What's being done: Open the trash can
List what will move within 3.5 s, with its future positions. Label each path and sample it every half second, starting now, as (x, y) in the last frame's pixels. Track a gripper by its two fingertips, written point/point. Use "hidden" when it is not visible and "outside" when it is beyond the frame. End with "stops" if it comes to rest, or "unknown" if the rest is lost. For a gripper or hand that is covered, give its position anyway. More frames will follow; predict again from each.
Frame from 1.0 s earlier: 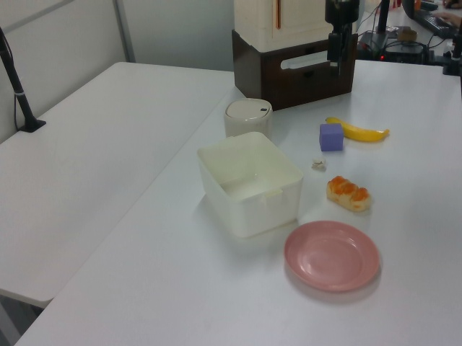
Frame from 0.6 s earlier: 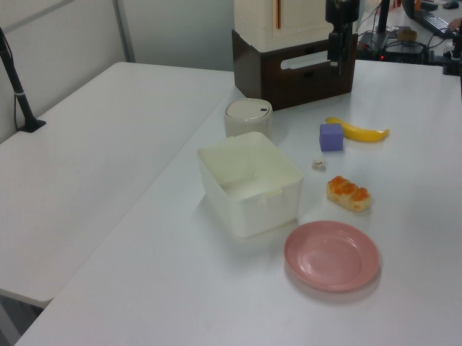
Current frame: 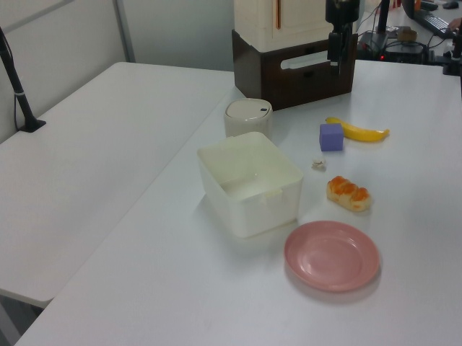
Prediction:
gripper: (343, 61)/(334, 74) (340, 61)/(332, 74) (324, 63)/(316, 75) (287, 79)/(286, 80) (261, 105)/(261, 106) (255, 112)/(255, 112) (262, 96)/(261, 96) (310, 74)/(302, 83)

